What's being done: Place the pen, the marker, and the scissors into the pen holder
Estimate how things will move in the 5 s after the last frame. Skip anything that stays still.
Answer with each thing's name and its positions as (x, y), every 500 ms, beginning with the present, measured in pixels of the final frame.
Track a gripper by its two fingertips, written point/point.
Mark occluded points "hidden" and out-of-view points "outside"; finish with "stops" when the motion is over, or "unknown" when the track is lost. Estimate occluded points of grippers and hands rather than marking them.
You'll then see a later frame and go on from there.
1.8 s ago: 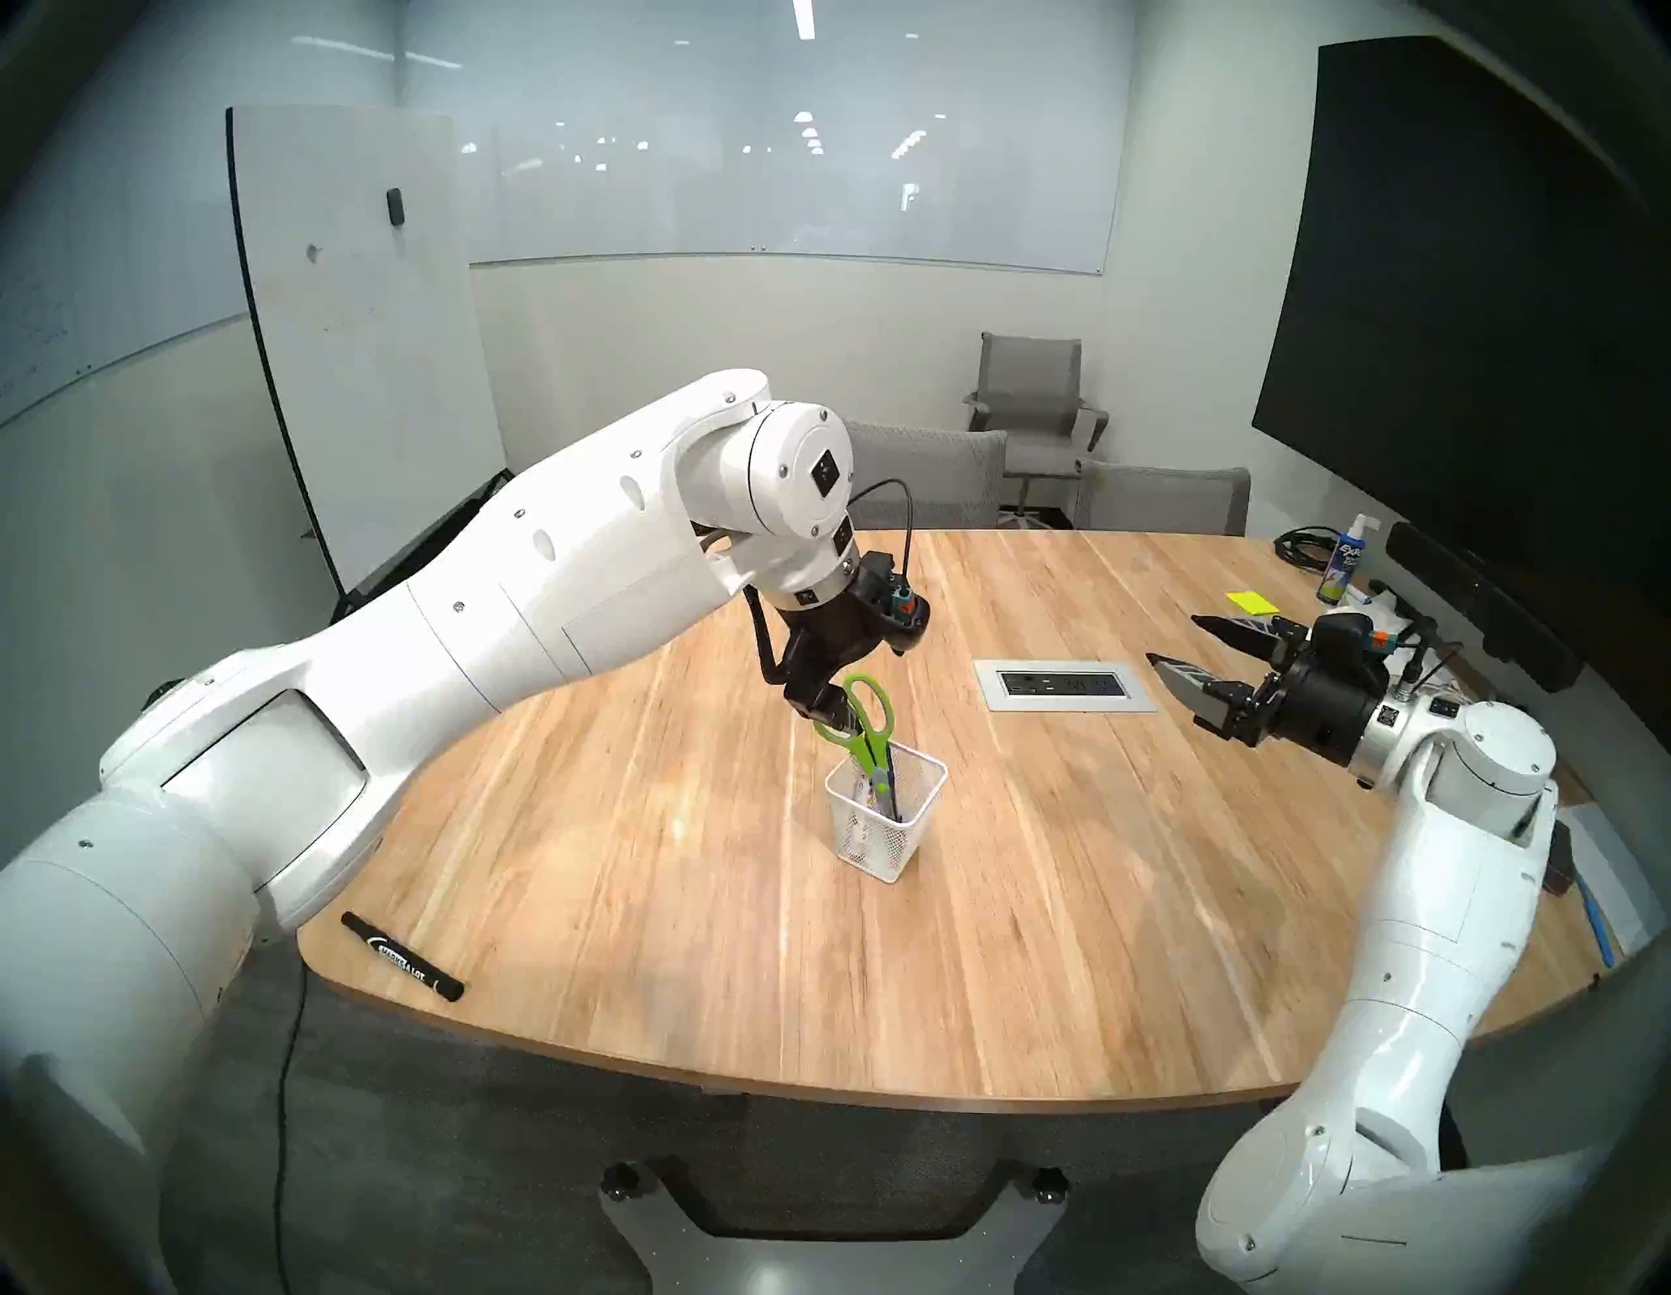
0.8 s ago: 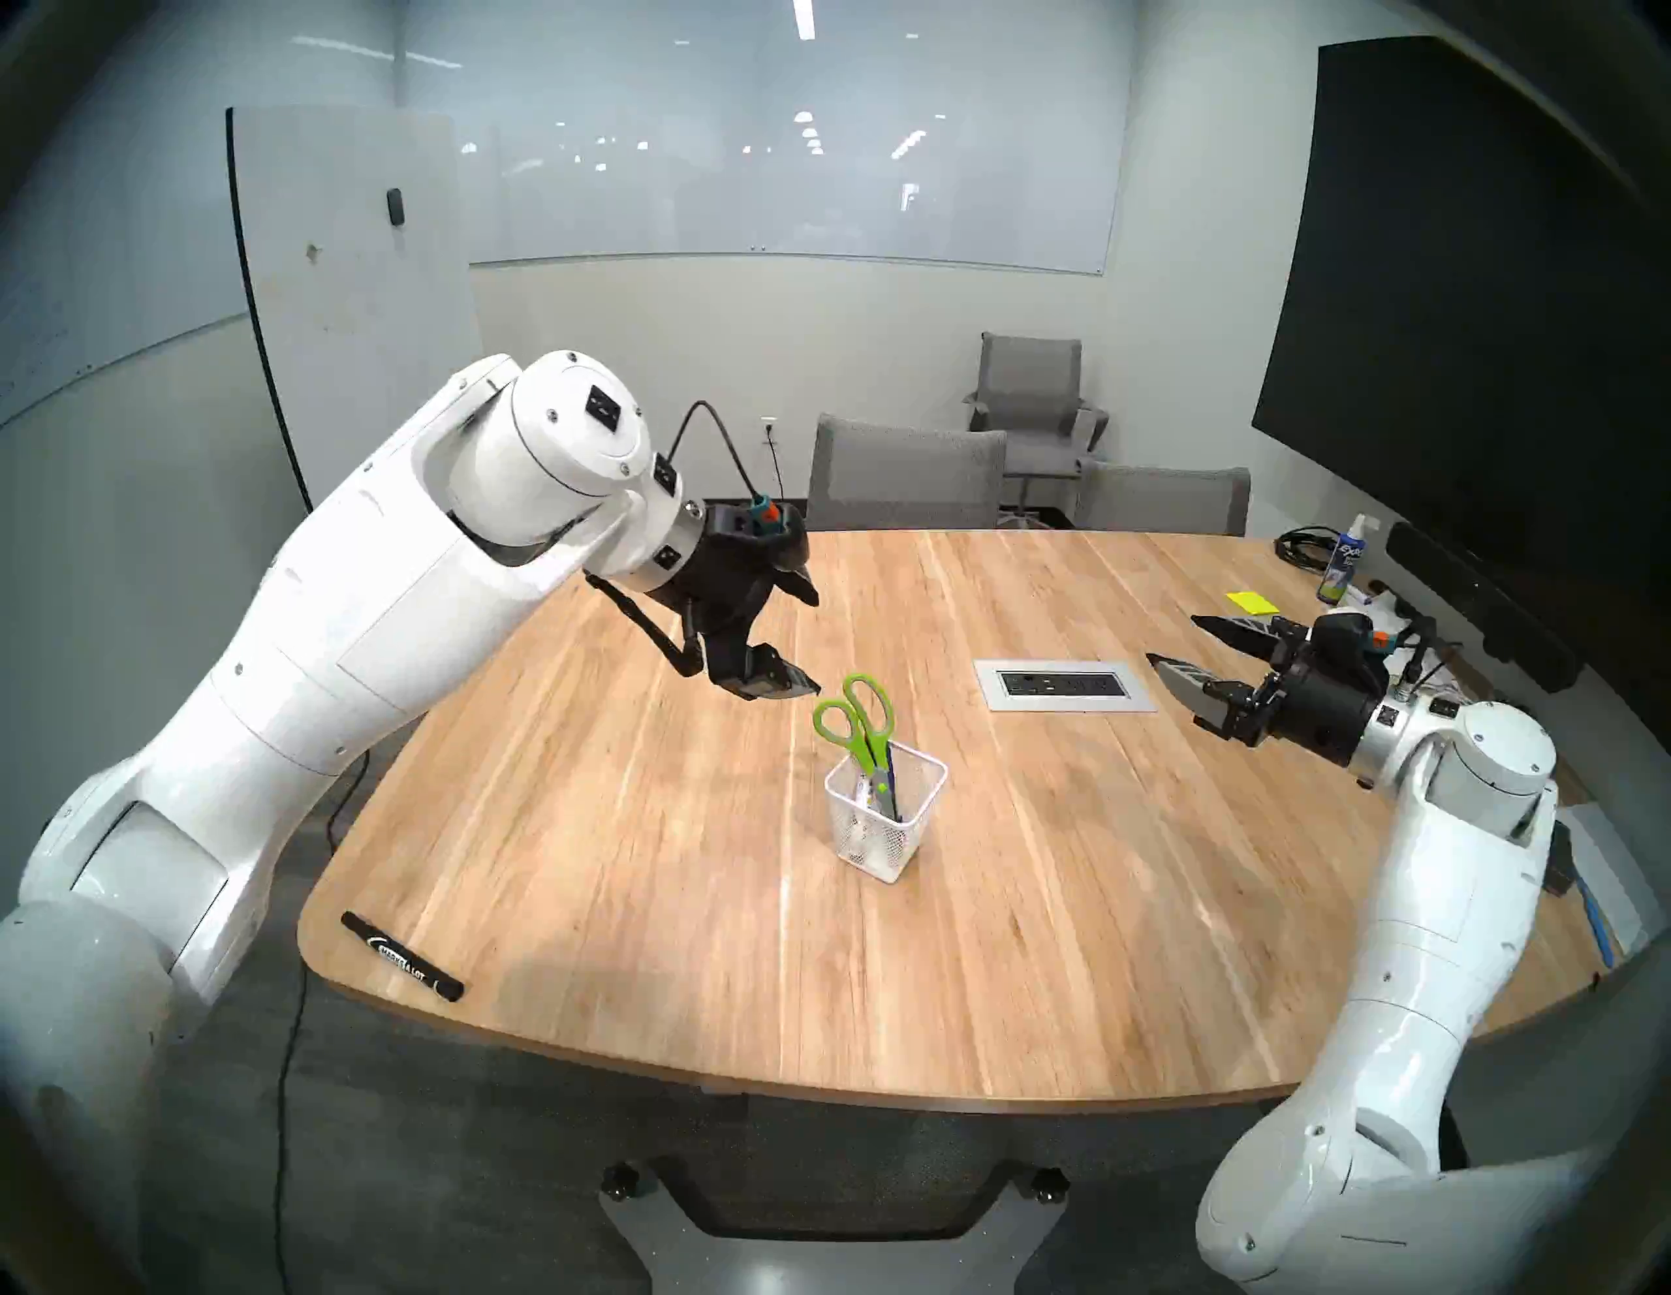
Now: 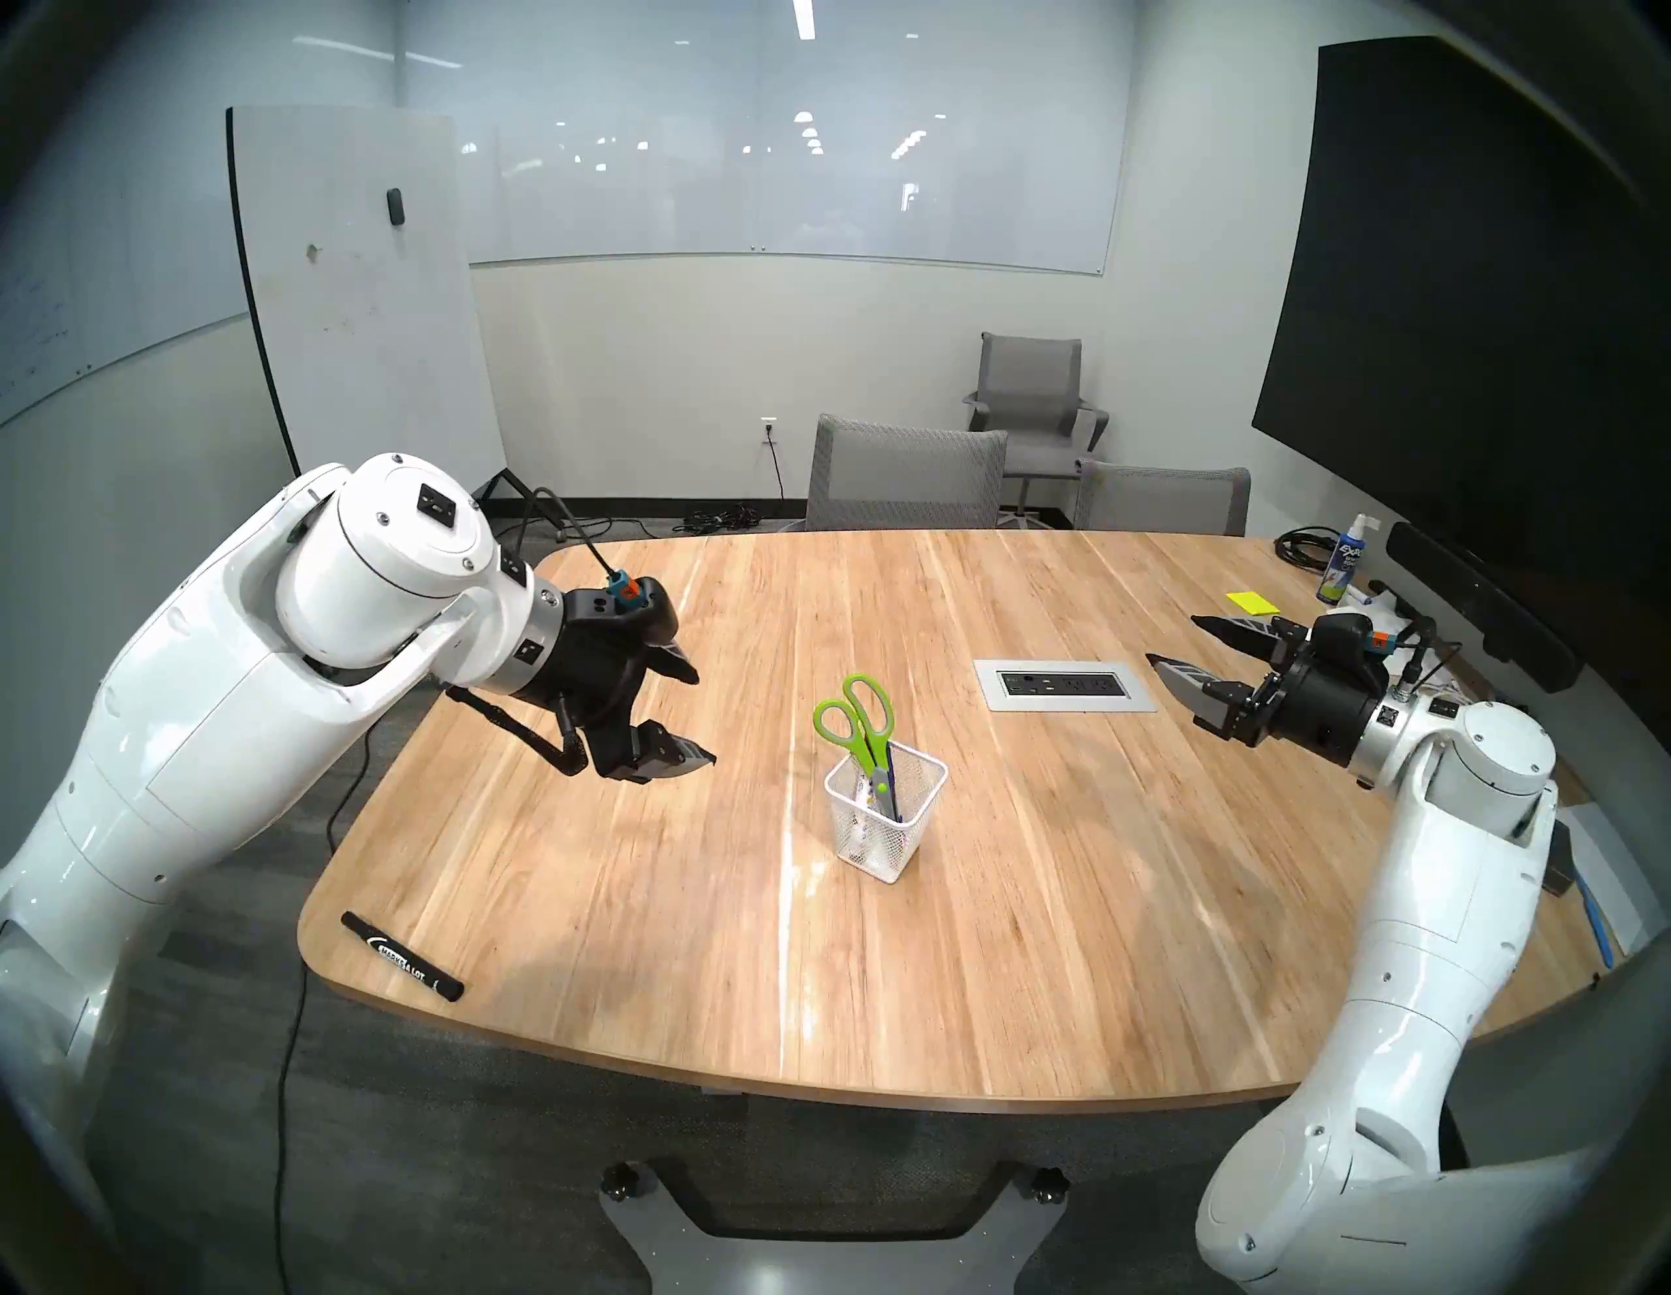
robot's left gripper: (706, 677)/(721, 752) (622, 746)/(636, 813) (558, 834)/(564, 898) (529, 914)/(523, 982) (477, 953)/(462, 1020) (453, 987)/(432, 1053) (443, 990)/(422, 1055) (439, 972)/(419, 1037) (450, 949)/(432, 1015) (441, 961)/(433, 991) (440, 958)/(418, 1049)

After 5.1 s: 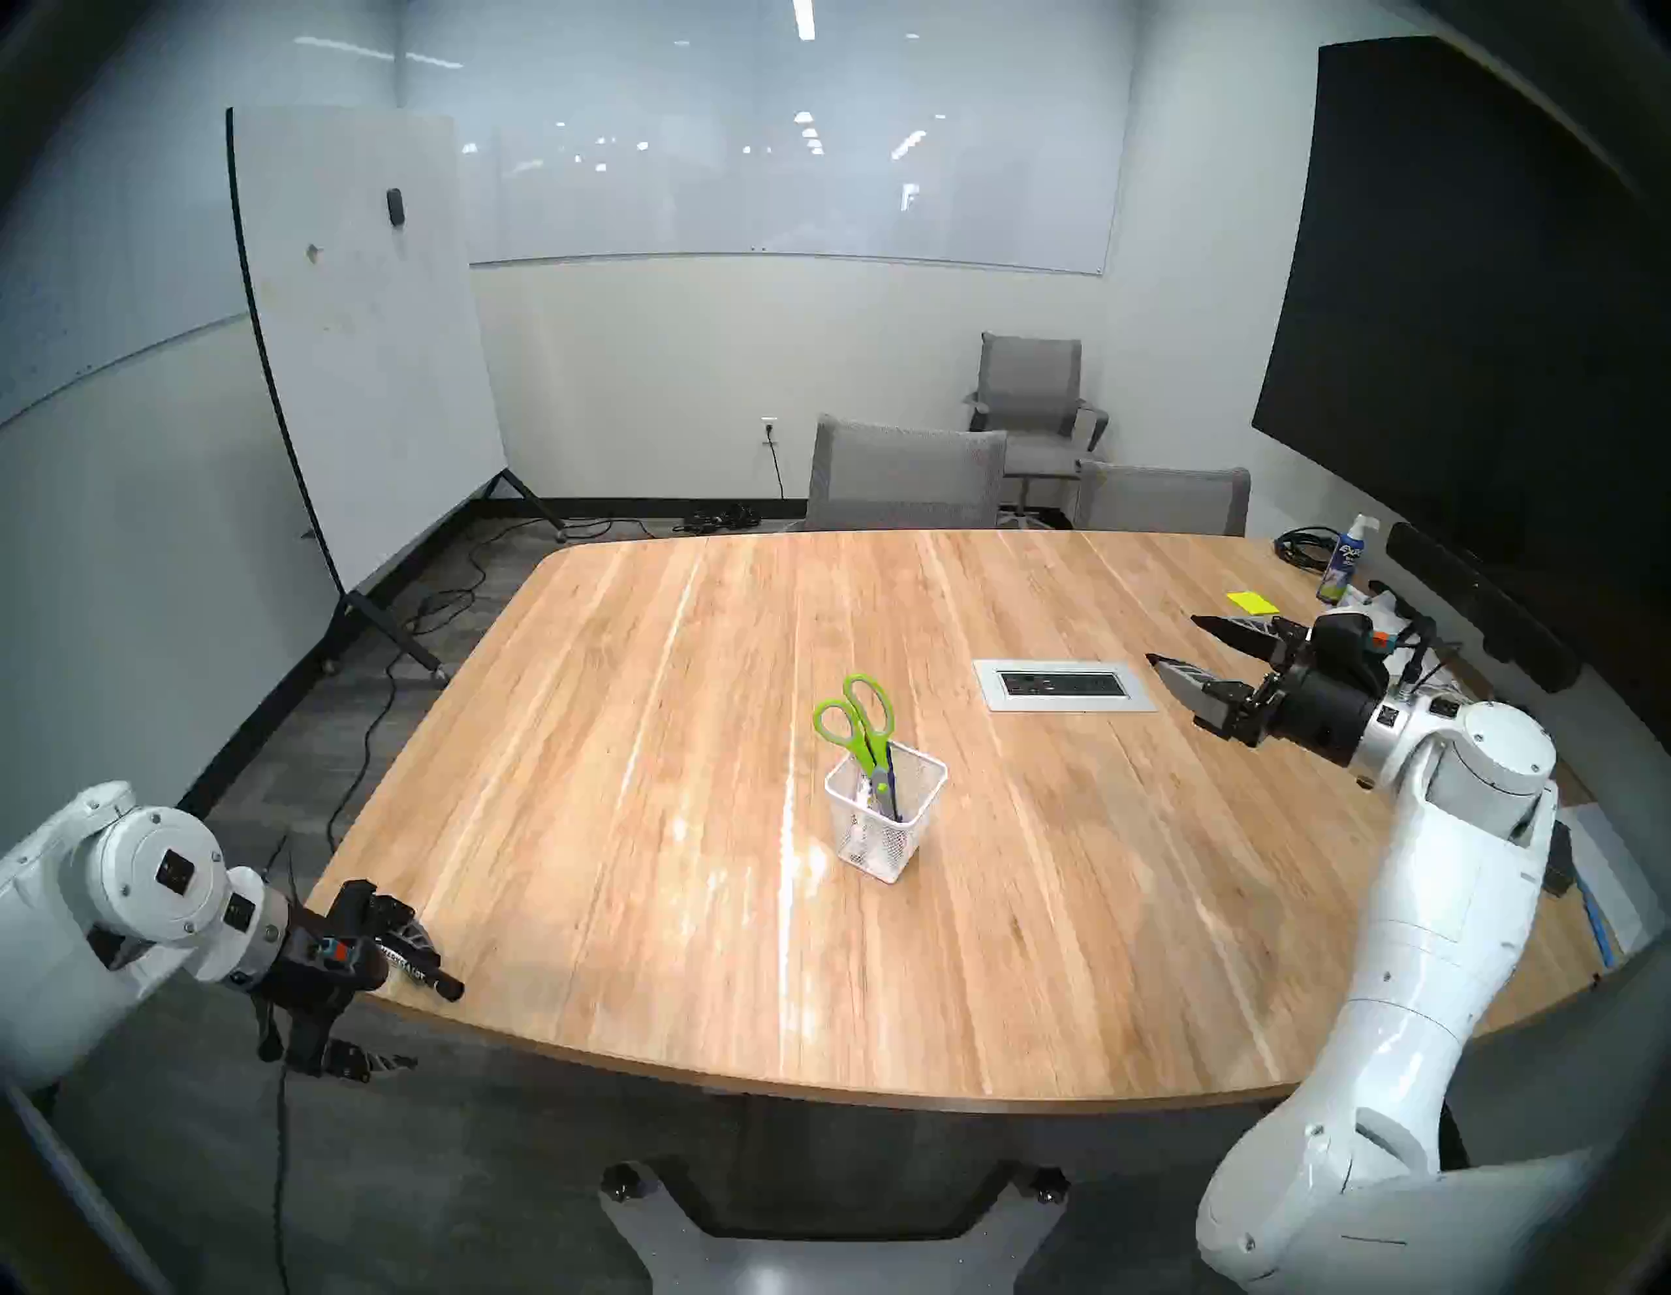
black marker: (402, 956) (402, 956) (402, 956) (402, 956) (402, 956) (406, 950) (425, 921) (444, 891) (489, 840) (548, 781) (588, 745)
robot's left gripper: (440, 965)/(418, 1055) (443, 979)/(419, 1068) (443, 956)/(418, 1042) (450, 955)/(424, 1040) (456, 961)/(427, 1045) (460, 968)/(430, 1050) (454, 986)/(447, 1002) (492, 915)/(488, 931) (547, 824)/(548, 839) (609, 732)/(613, 745) (633, 675)/(638, 686)

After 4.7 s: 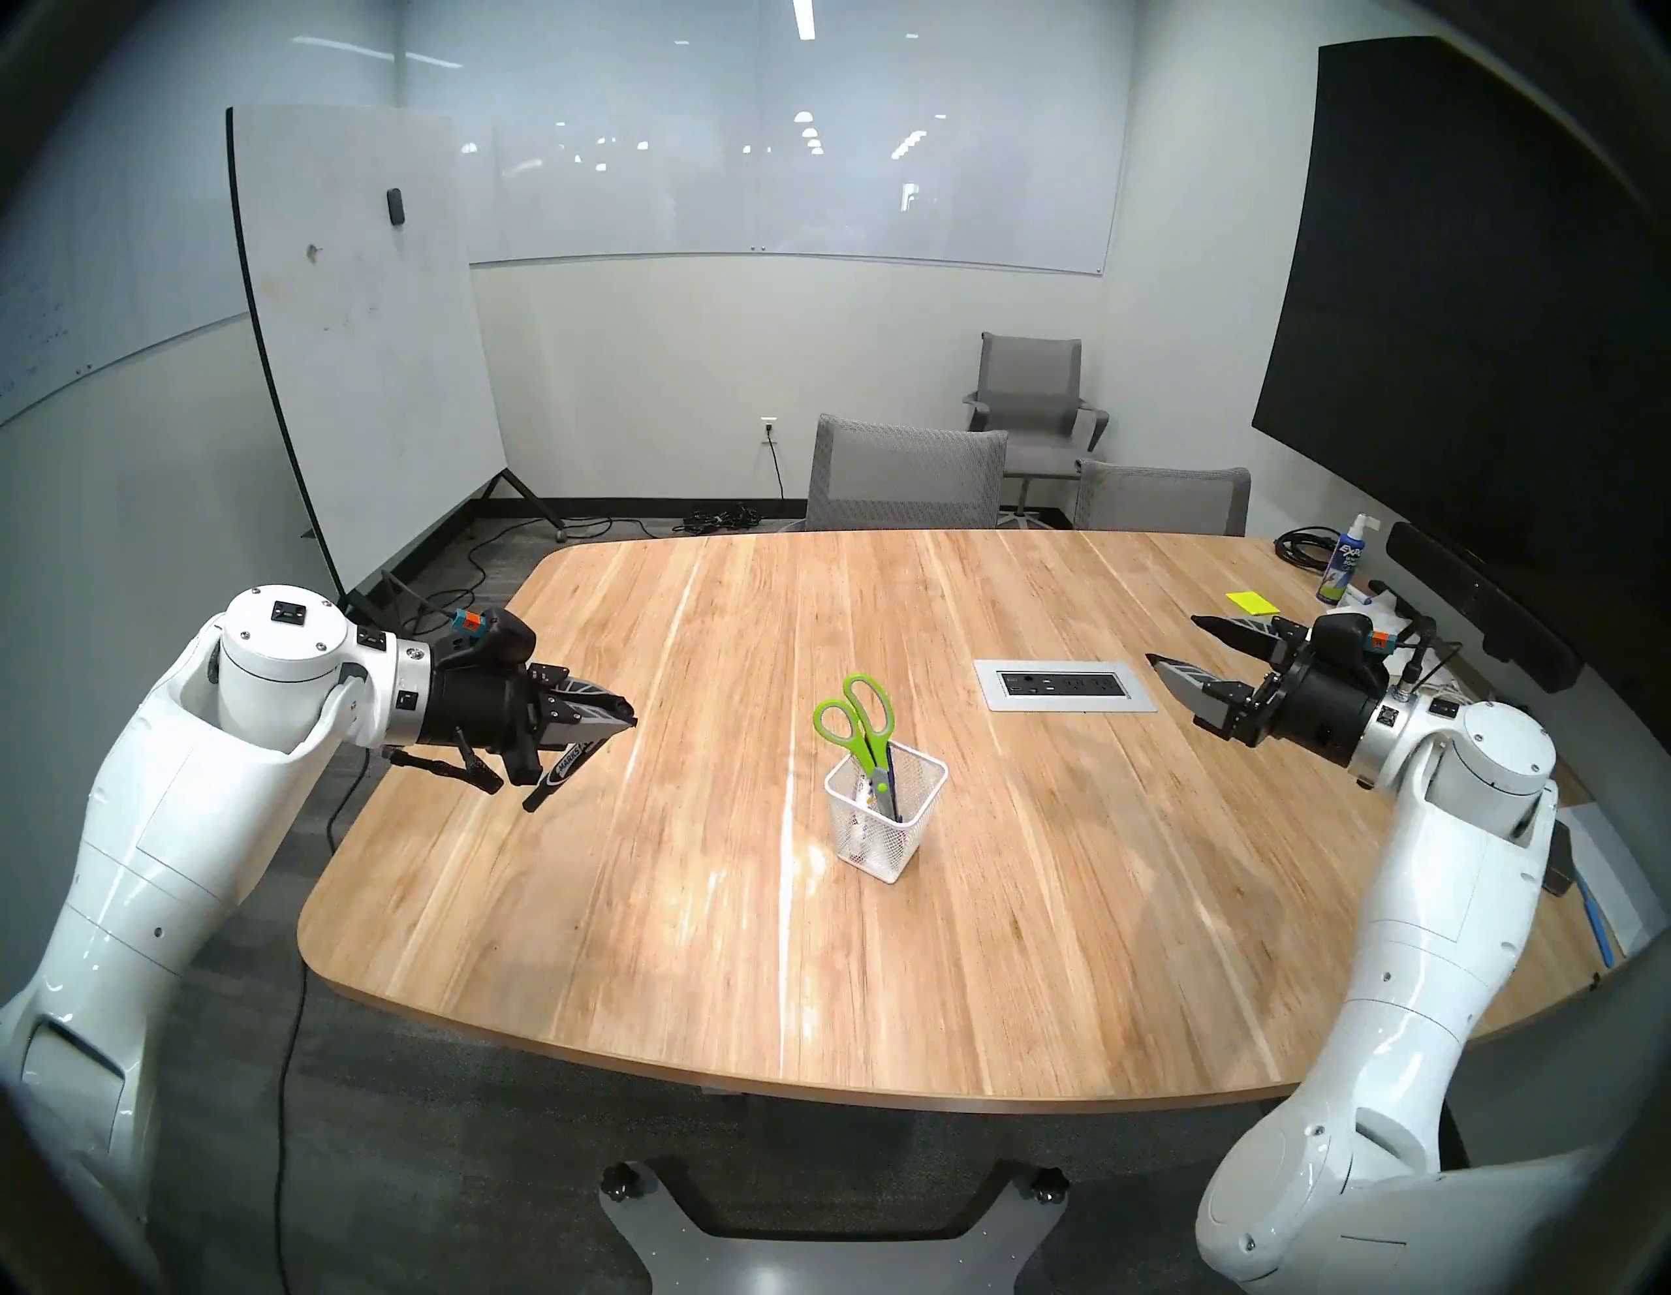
black marker: (572, 757) (599, 737) (626, 716) (663, 689) (706, 659) (741, 632) (766, 606) (817, 614) (855, 657) (883, 695) (874, 712)
robot's left gripper: (628, 704)/(633, 716) (635, 660)/(641, 671) (651, 643)/(657, 653) (692, 609)/(699, 619) (722, 570)/(729, 578) (766, 551)/(774, 558) (775, 509)/(784, 516) (835, 514)/(844, 521) (869, 528)/(878, 535) (899, 600)/(908, 608) (866, 631)/(875, 639)

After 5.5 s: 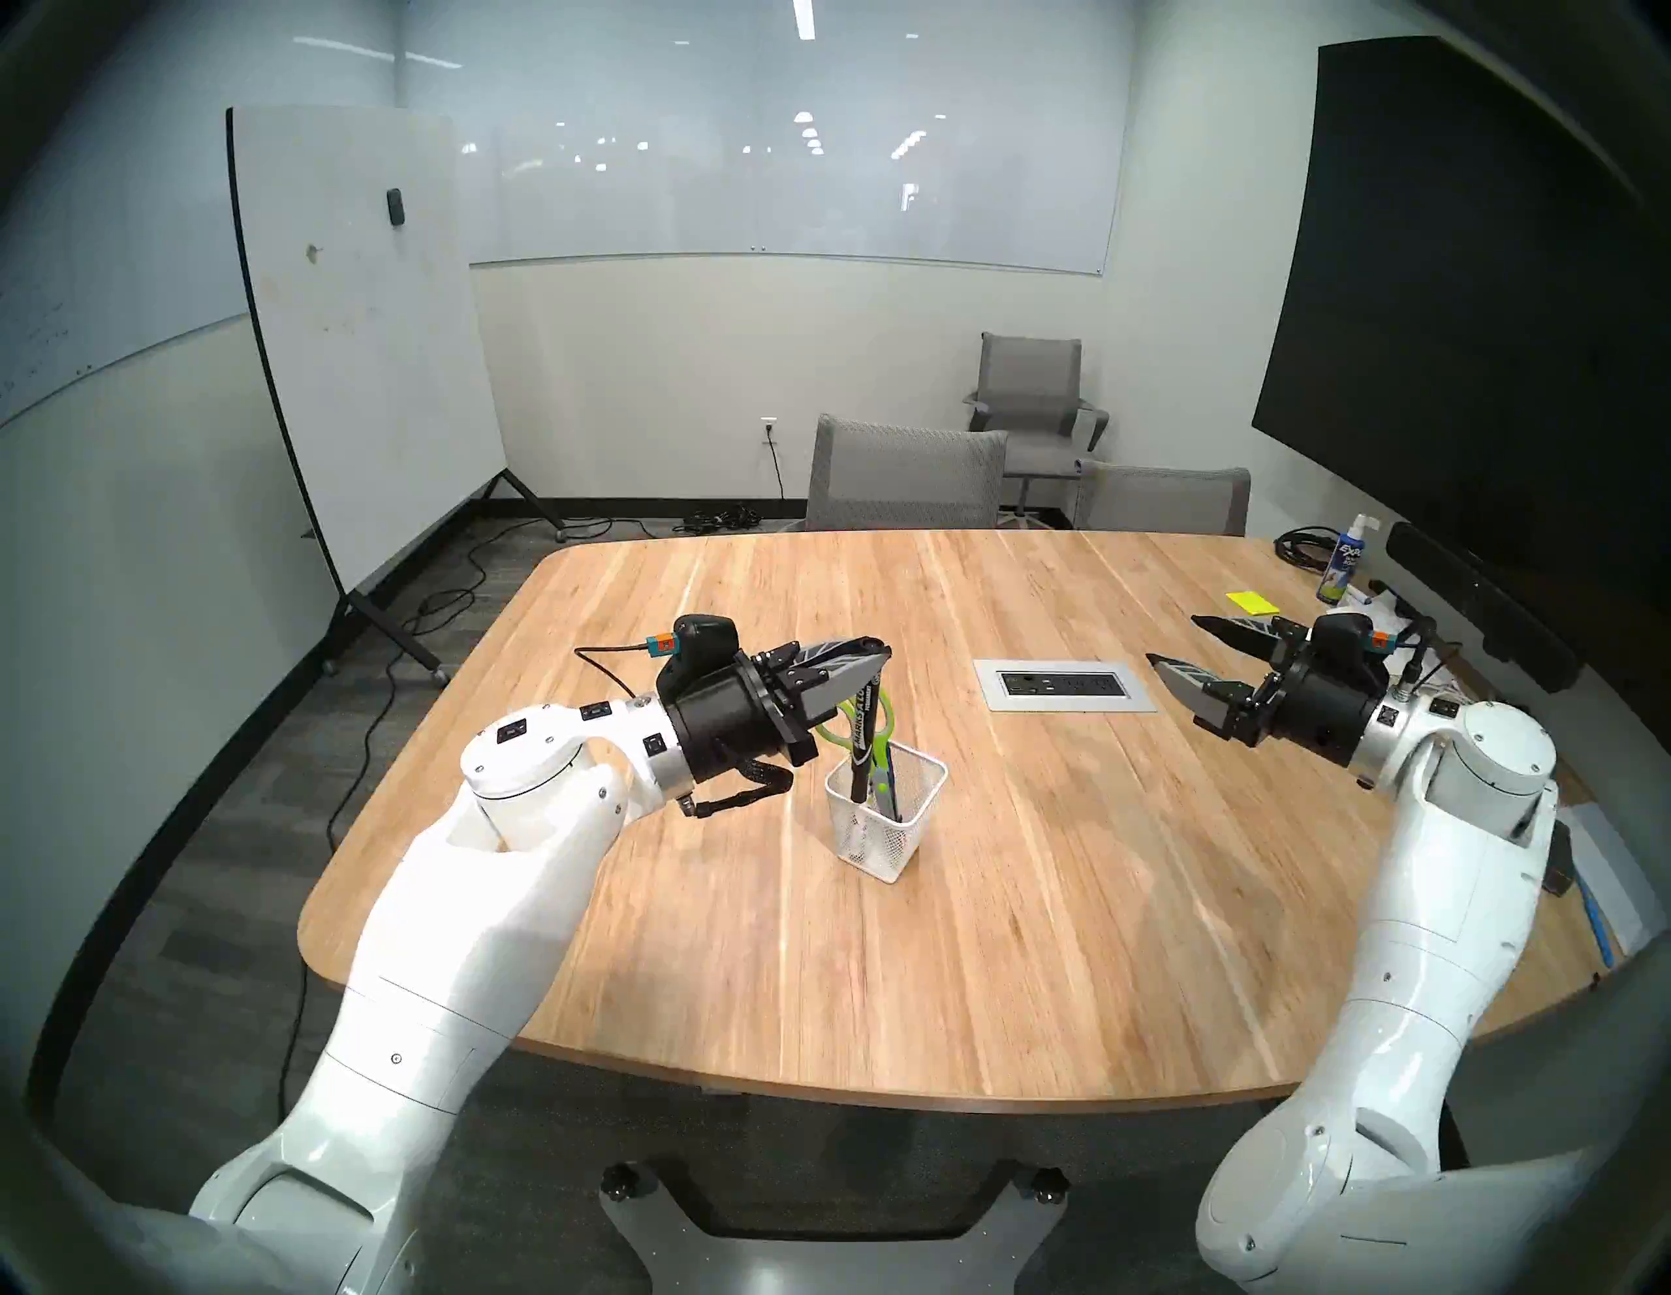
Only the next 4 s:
black marker: (864, 728) (860, 733) (858, 736) (873, 760) (890, 799) (890, 817) stops
robot's left gripper: (878, 641)/(888, 648) (878, 647)/(887, 654) (870, 647)/(879, 654) (891, 673)/(900, 680) (906, 734)/(915, 741) (864, 681)/(912, 722) (801, 630)/(852, 672) (691, 637)/(745, 680) (660, 659)/(720, 702)

